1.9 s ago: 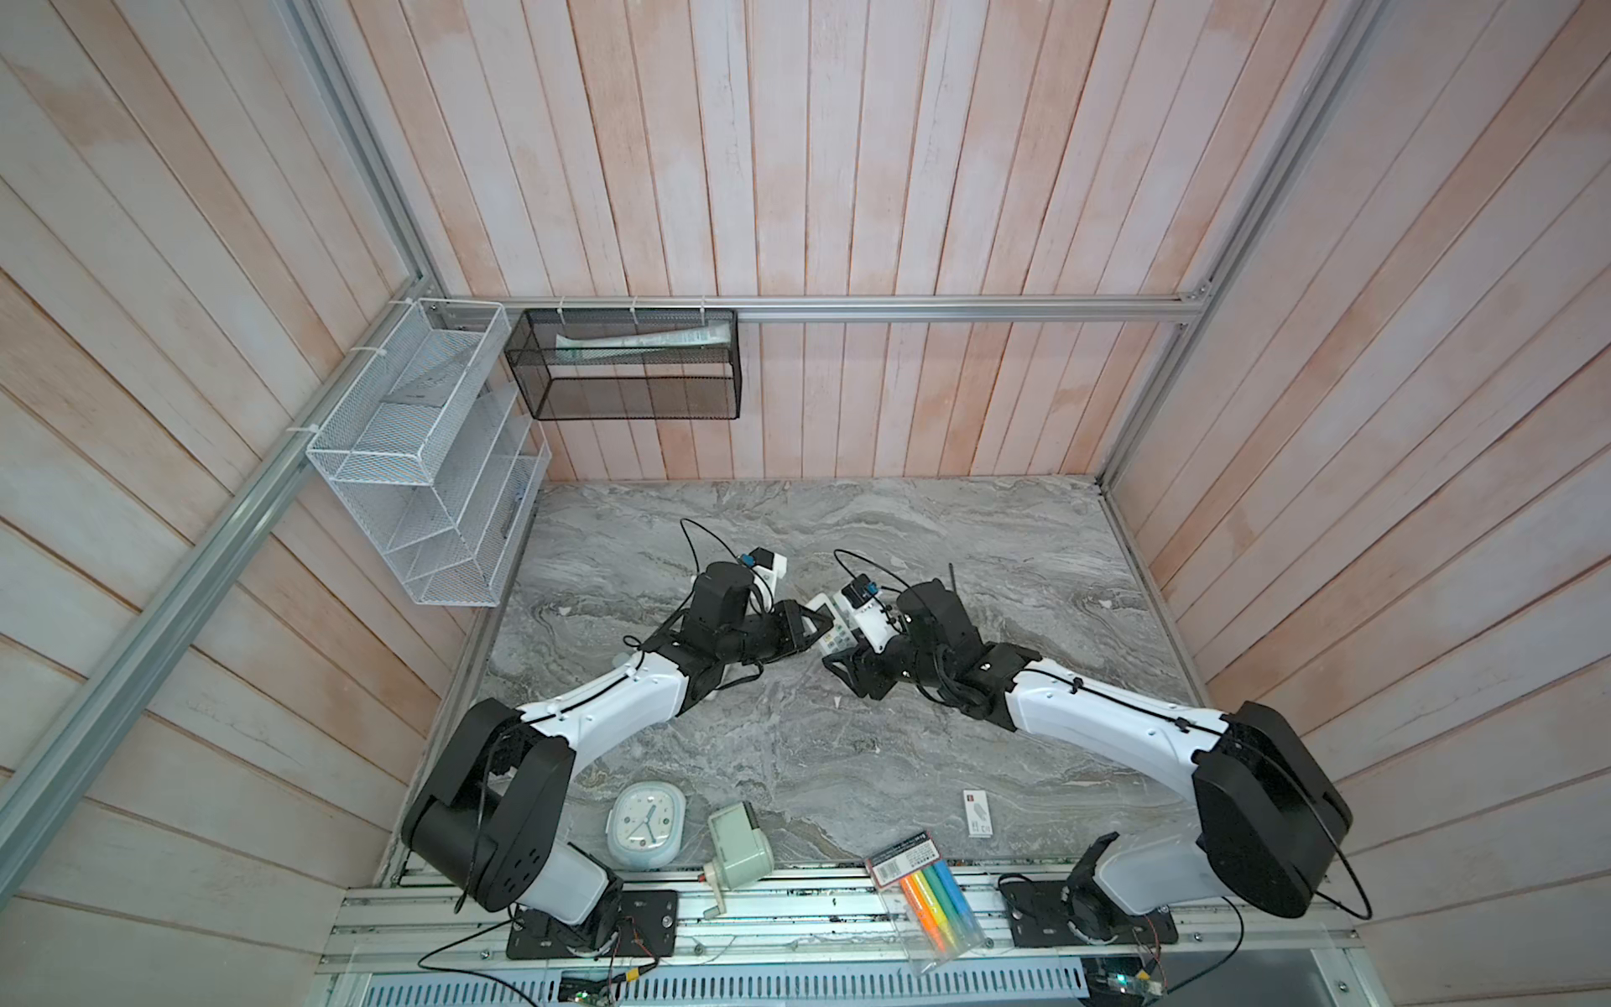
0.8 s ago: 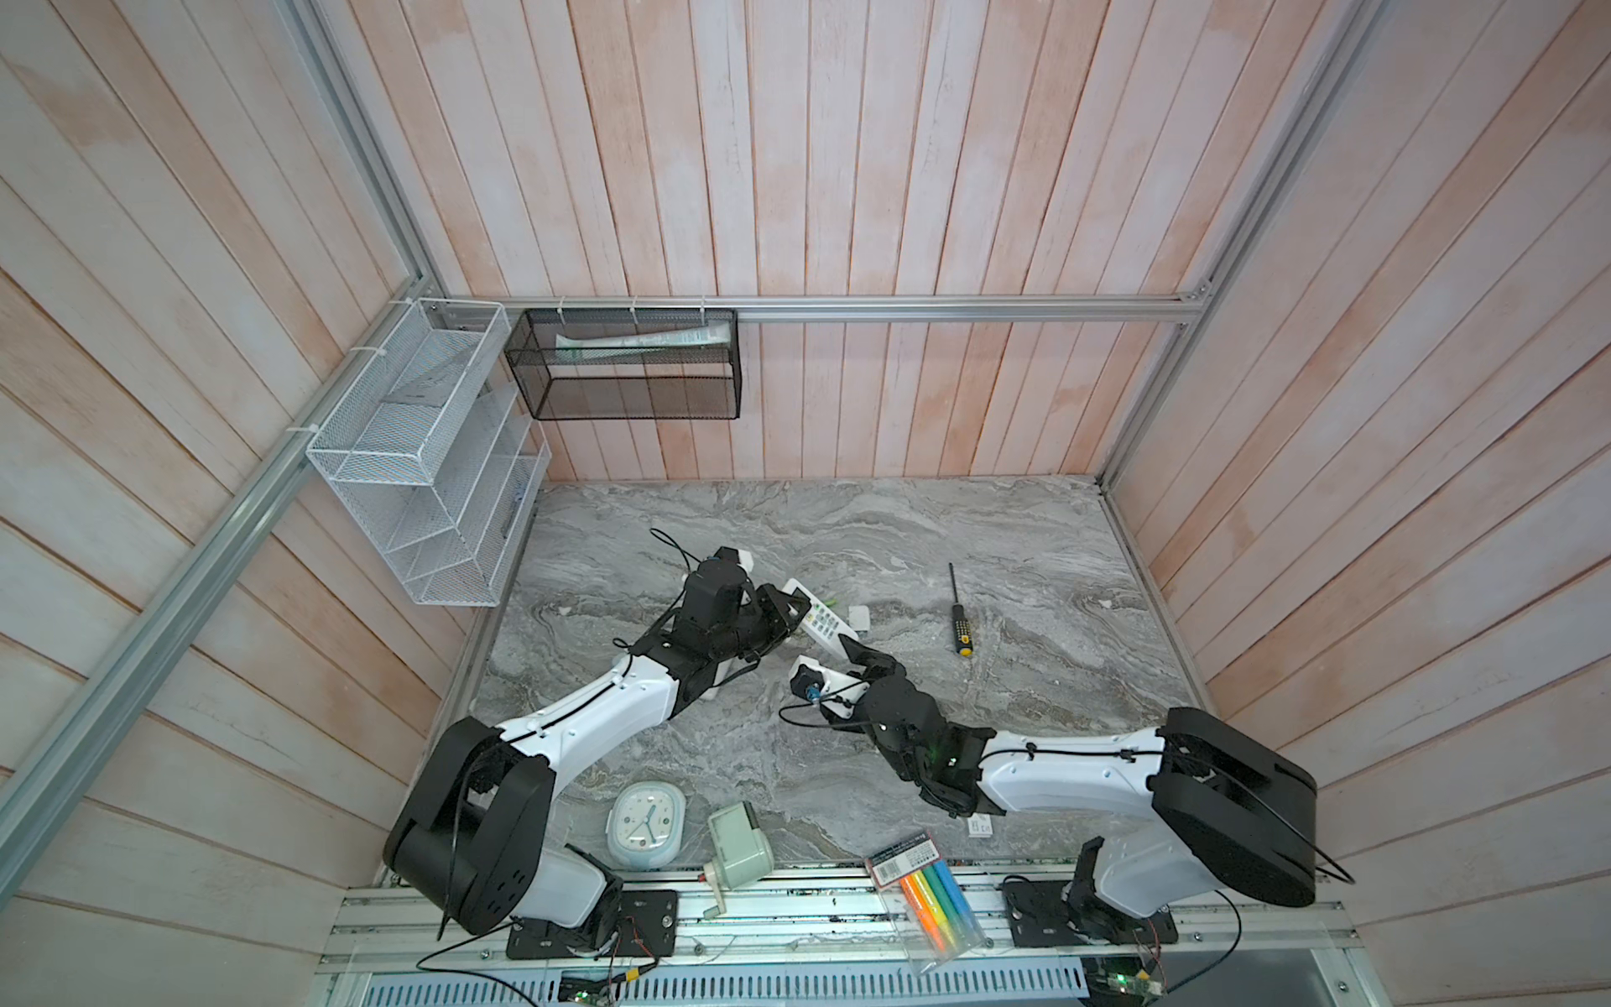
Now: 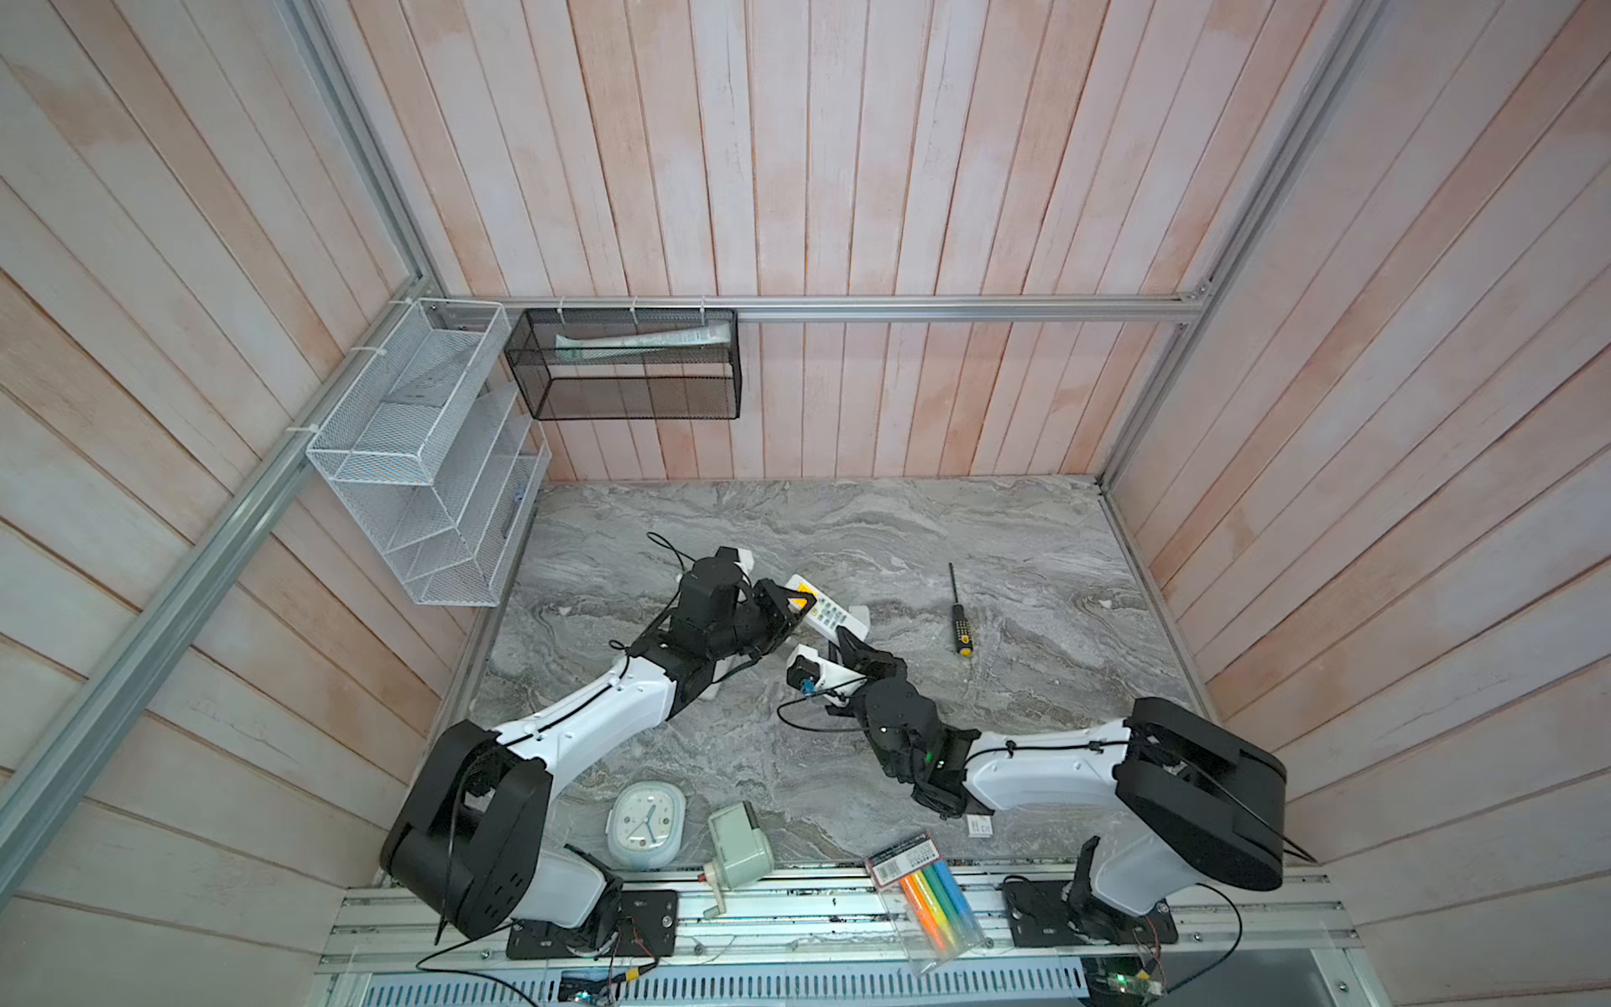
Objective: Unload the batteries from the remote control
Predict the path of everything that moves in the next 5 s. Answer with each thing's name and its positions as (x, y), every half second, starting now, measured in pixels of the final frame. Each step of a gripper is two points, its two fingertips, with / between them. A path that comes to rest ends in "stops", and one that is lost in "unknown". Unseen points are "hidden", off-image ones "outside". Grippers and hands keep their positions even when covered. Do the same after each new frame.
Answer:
white remote control: (828, 614) (828, 616) (829, 618) (841, 621) (846, 630) (839, 645) (834, 650) stops
left gripper: (813, 594)/(801, 617) (818, 593)/(803, 618) (825, 592)/(805, 619) (808, 584)/(788, 624) (785, 588)/(787, 636) (780, 603)/(799, 666) (796, 611)/(804, 674) (804, 622)/(810, 668) (805, 631)/(811, 665) (807, 638)/(813, 663) (810, 643)/(813, 662)
right gripper: (838, 627)/(833, 647) (841, 627)/(835, 647) (846, 627)/(838, 647) (864, 625)/(854, 644) (872, 632)/(862, 650) (868, 648)/(859, 667) (863, 651)/(855, 669) stops

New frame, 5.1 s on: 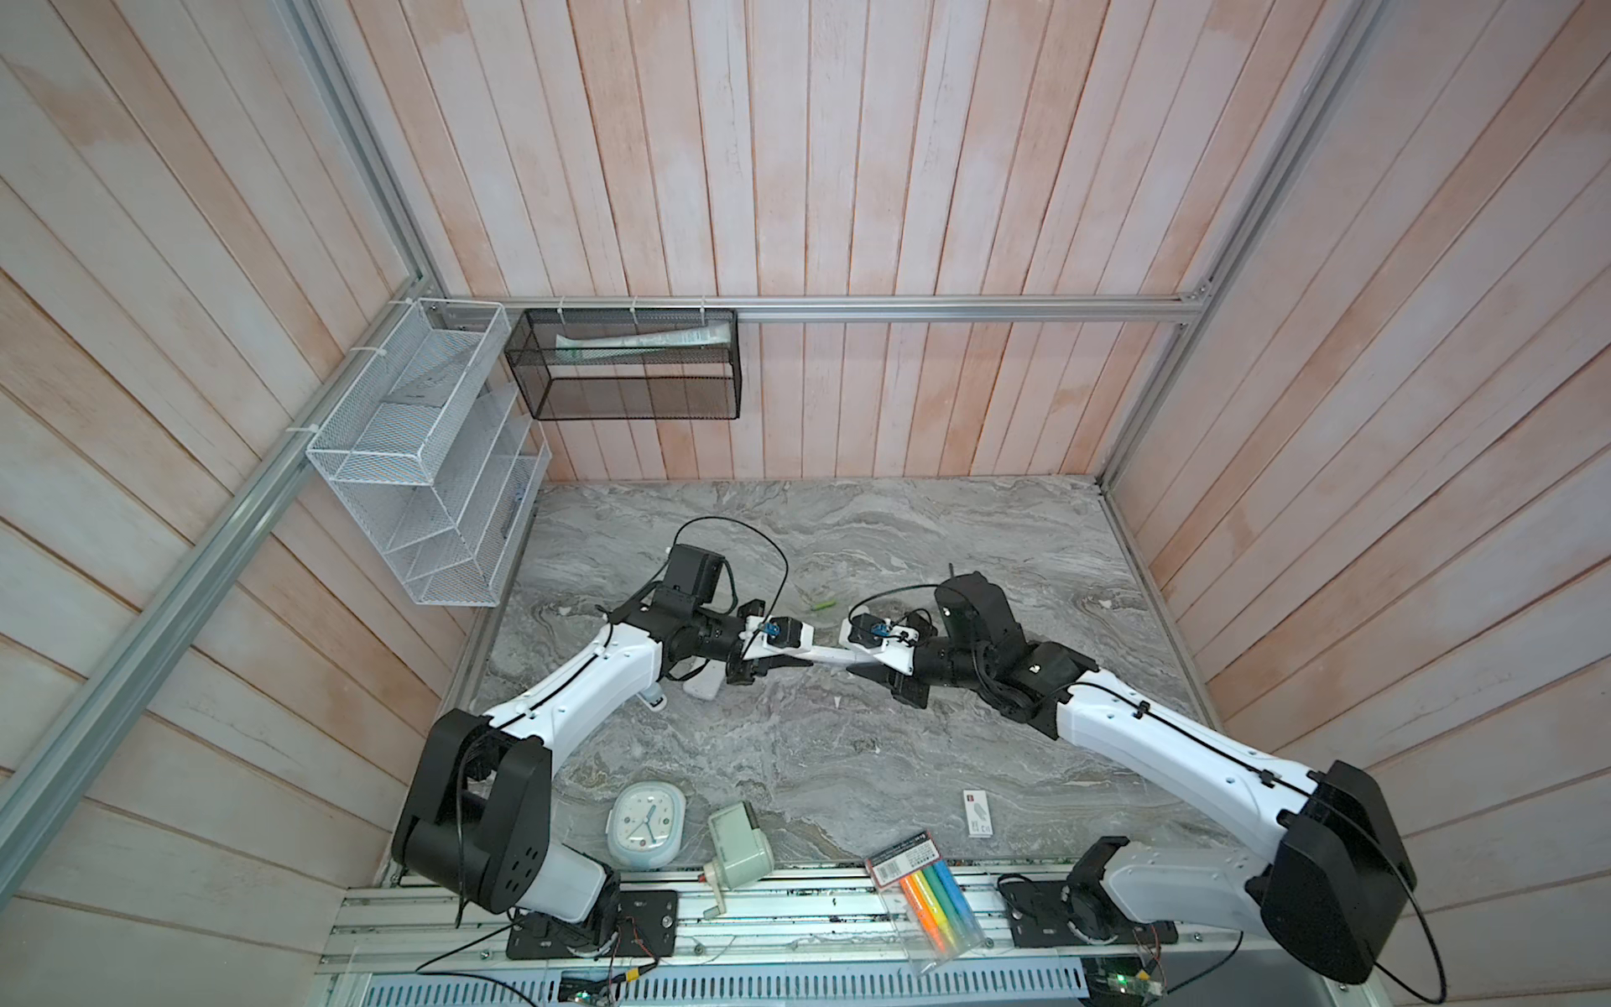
white remote control: (826, 655) (828, 622) (827, 620) (825, 620) (824, 624) (823, 628) stops
left gripper: (810, 644)/(813, 662) (805, 612)/(815, 632) (804, 620)/(814, 635) (803, 628)/(813, 638) (804, 632)/(813, 642) (805, 635)/(813, 645) stops
right gripper: (853, 647)/(846, 667) (878, 604)/(861, 637) (892, 603)/(872, 636) (901, 601)/(879, 634) (887, 599)/(869, 632) (874, 597)/(860, 630) stops

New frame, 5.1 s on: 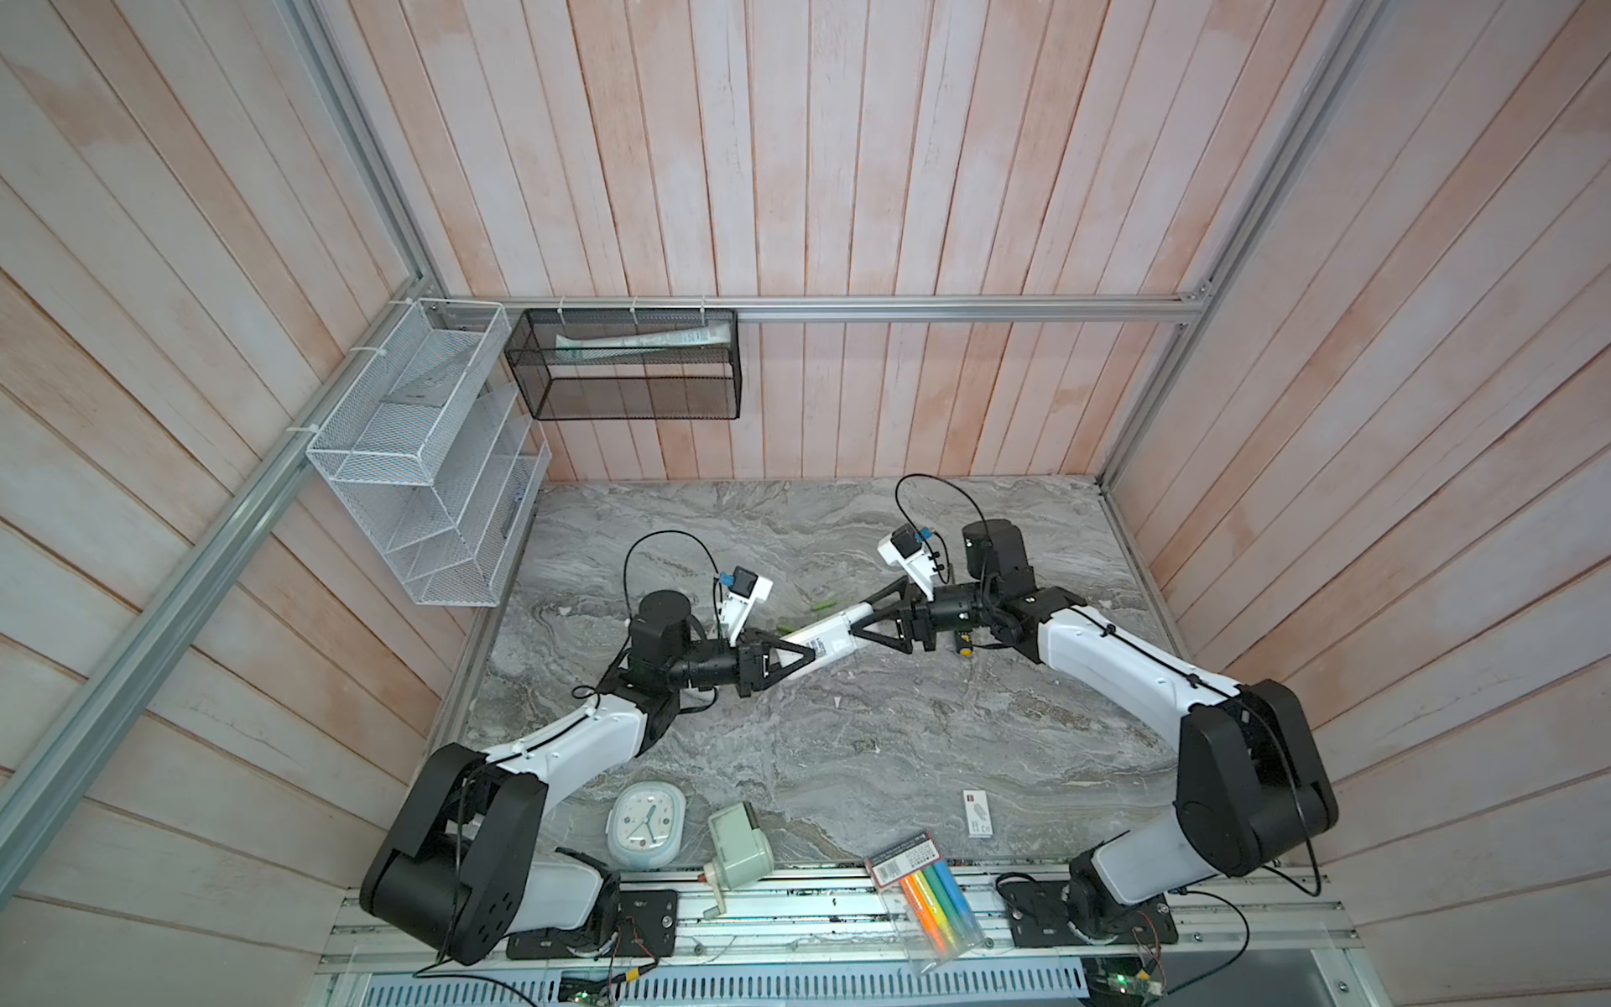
white remote control: (826, 637) (826, 637) (822, 634) (815, 632) (811, 632) (799, 627) (798, 627) (797, 630) (796, 631) stops
white battery cover: (856, 622) (856, 622) (853, 619) (848, 617) (846, 614) (869, 617) (866, 669) (858, 685) stops
right gripper: (866, 602)/(851, 629) (868, 604)/(861, 624) (865, 612)/(860, 624) (860, 615)/(854, 625) (849, 624)/(844, 634) (872, 624)/(867, 634) (866, 676)/(861, 686) (856, 692)/(851, 700) (856, 692)/(851, 702) (865, 681)/(860, 693) (879, 637)/(863, 658)

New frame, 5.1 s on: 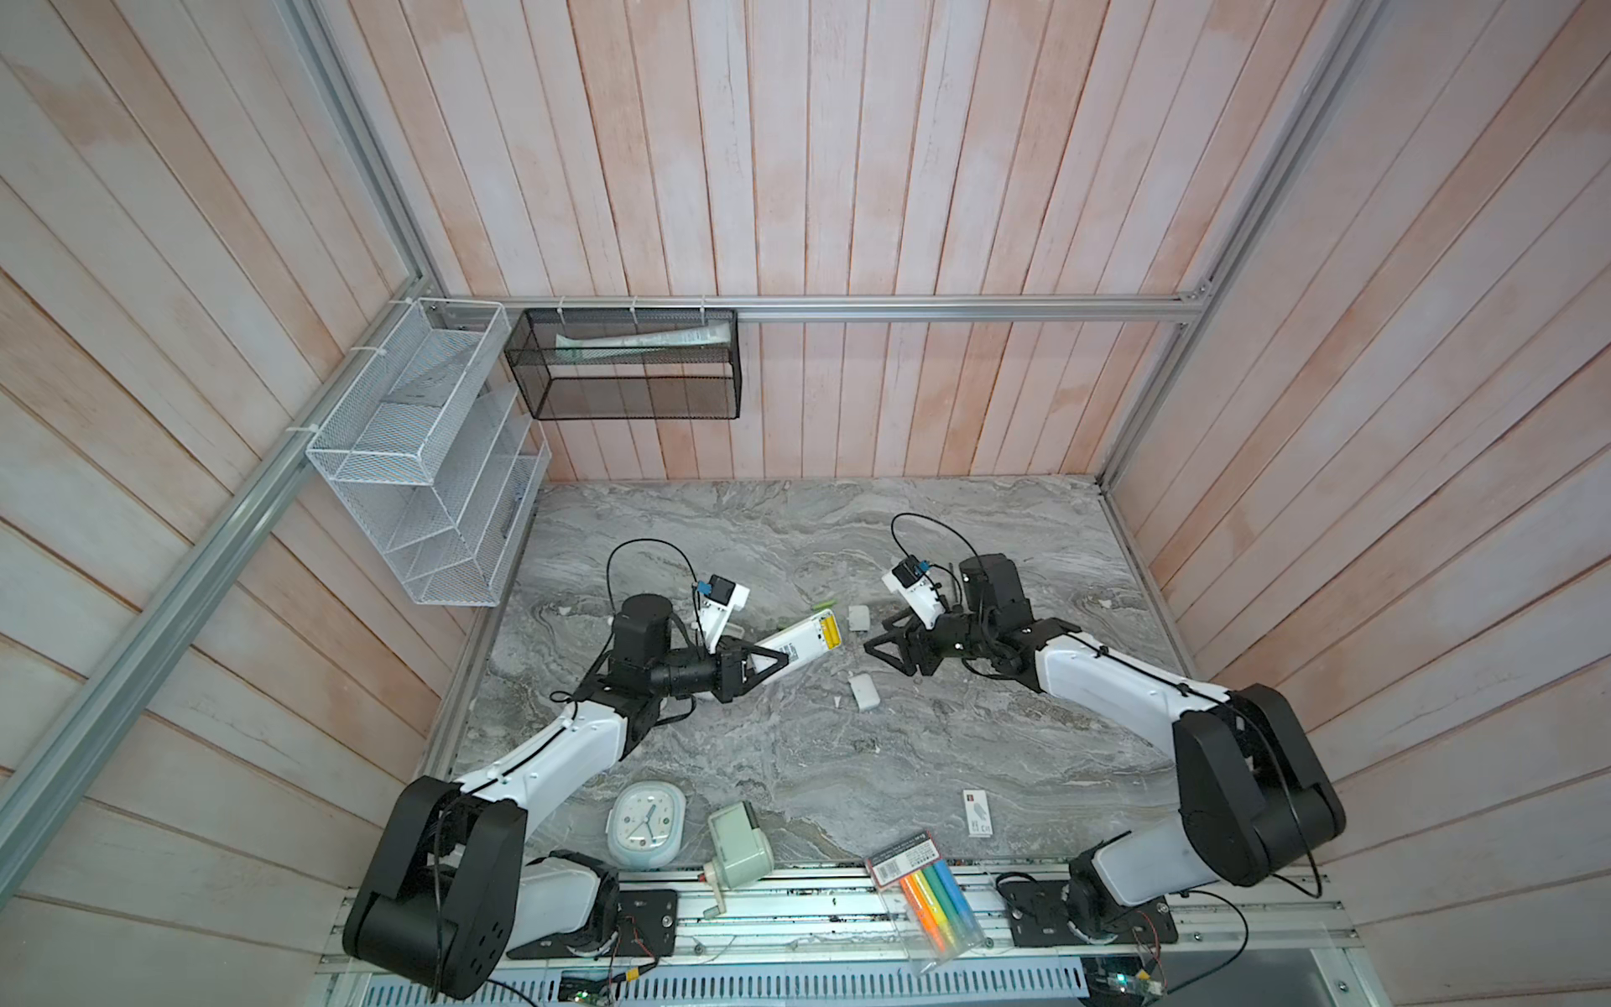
white remote control: (793, 647) (795, 650) (796, 652) (798, 655) (801, 665) (805, 676) (808, 687) stops
left gripper: (780, 650)/(788, 662) (779, 653)/(785, 668) (777, 656)/(781, 674) (775, 660)/(778, 680) (775, 650)/(767, 679) (775, 639)/(756, 678) (775, 629)/(745, 677) (722, 592)/(715, 647) (711, 594)/(706, 656) stops
right gripper: (883, 622)/(863, 647) (854, 623)/(846, 658) (825, 624)/(828, 669) (796, 624)/(810, 680) (801, 636)/(811, 691) (805, 648)/(812, 702) (810, 660)/(813, 712) (805, 682)/(801, 723) (801, 674)/(796, 716) stops

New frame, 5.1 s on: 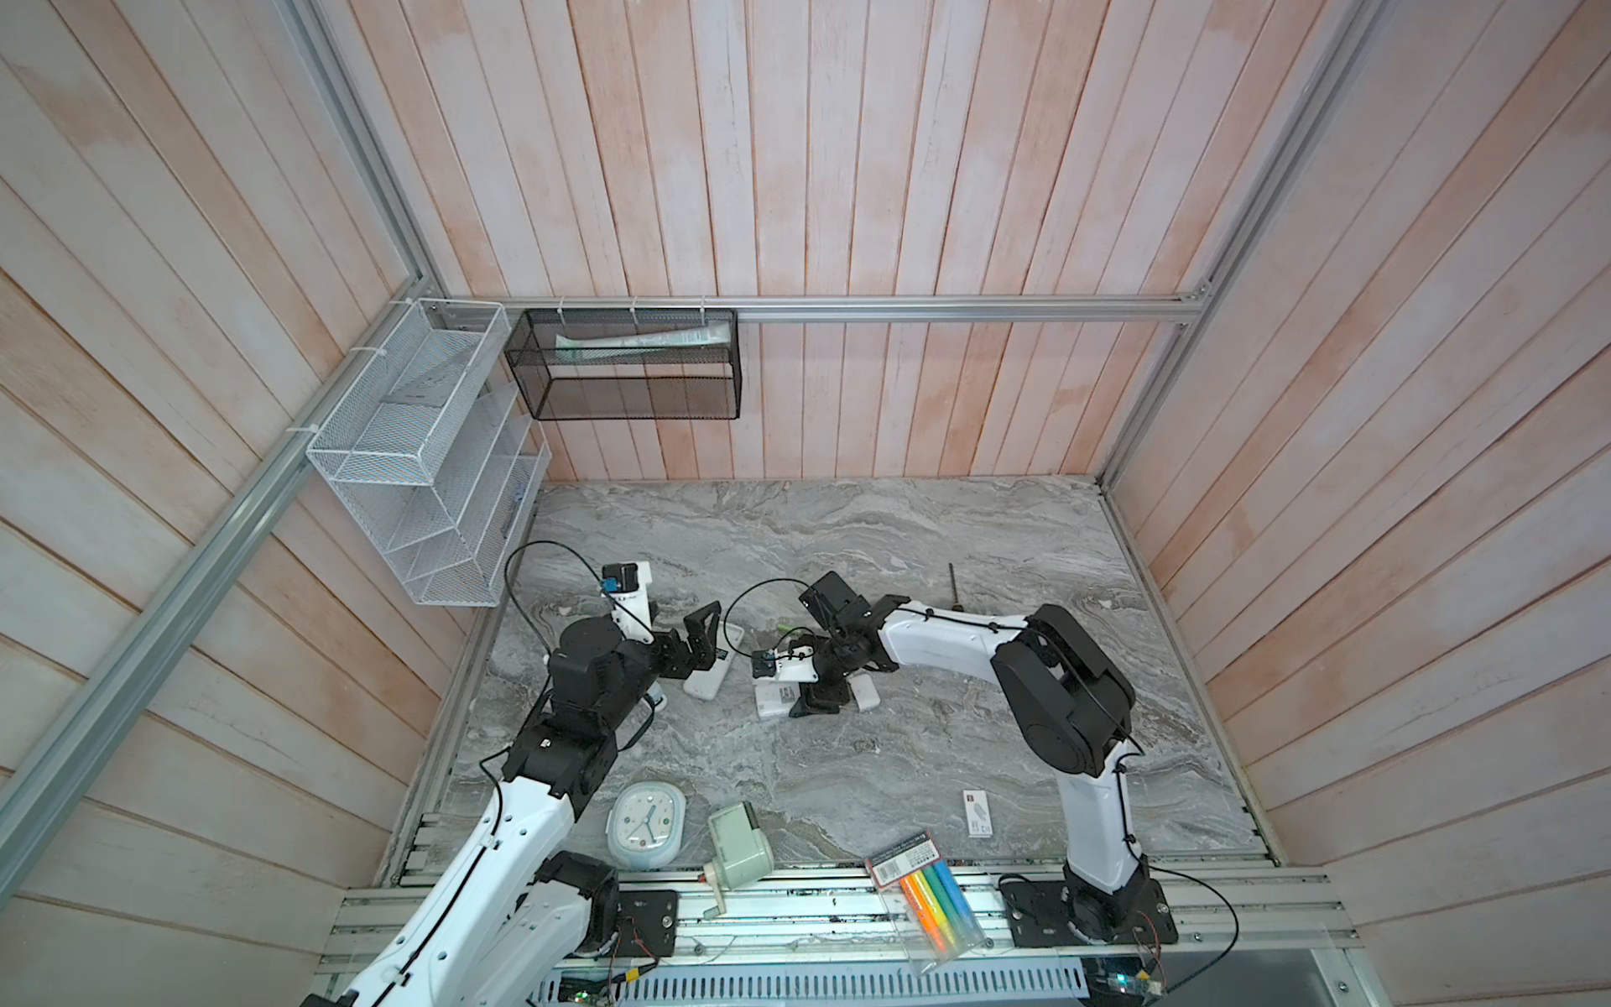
black and yellow screwdriver: (959, 612) (959, 612) (959, 612) (959, 612) (958, 612) (959, 612) (935, 612) (870, 614) (828, 624) (803, 641) (798, 651)
left gripper: (717, 602)/(712, 662) (717, 607)/(714, 664) (722, 609)/(719, 662) (731, 612)/(726, 661) (740, 615)/(731, 663) (744, 618)/(733, 666) (748, 617)/(735, 663) (757, 610)/(740, 651) (763, 604)/(744, 644) (767, 600)/(747, 638) (772, 603)/(756, 633)
right gripper: (796, 670)/(790, 717) (808, 646)/(799, 701) (846, 617)/(853, 660) (911, 602)/(920, 636) (953, 607)/(953, 640) (952, 622)/(951, 651) (931, 626)/(930, 650) (874, 623)/(877, 644) (836, 630)/(841, 650) (811, 644)/(816, 664) (808, 655)/(813, 675)

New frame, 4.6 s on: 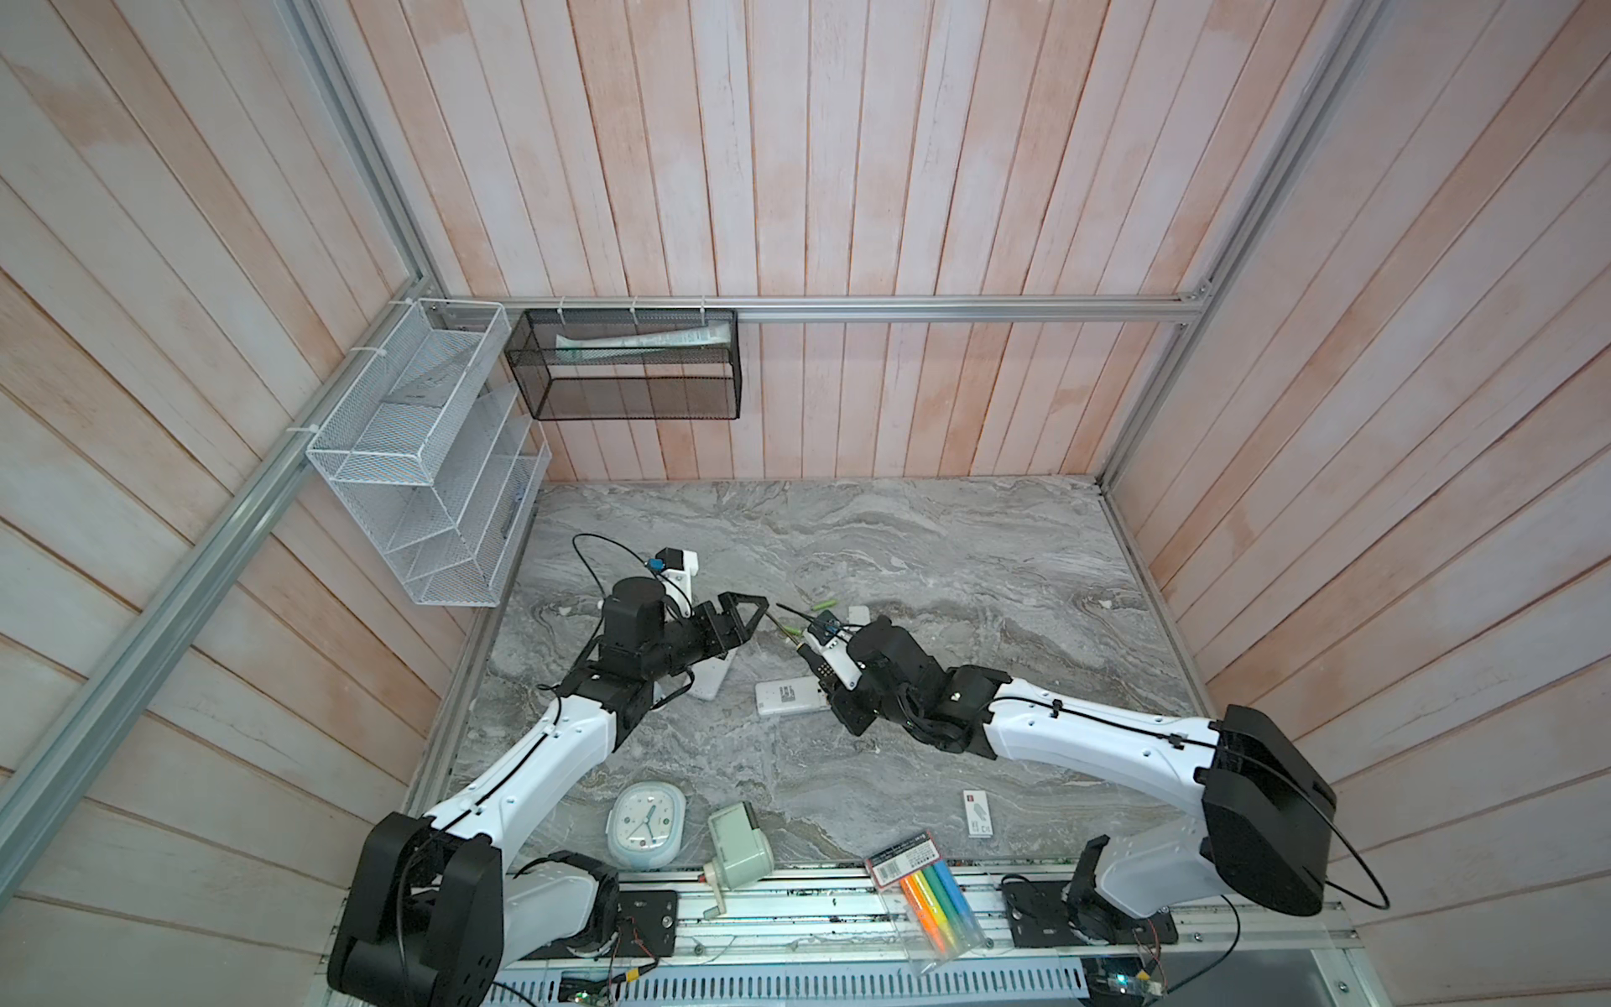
left gripper: (768, 599)/(748, 637) (773, 604)/(758, 632) (776, 602)/(764, 625) (780, 599)/(770, 618) (782, 596)/(775, 611) stops

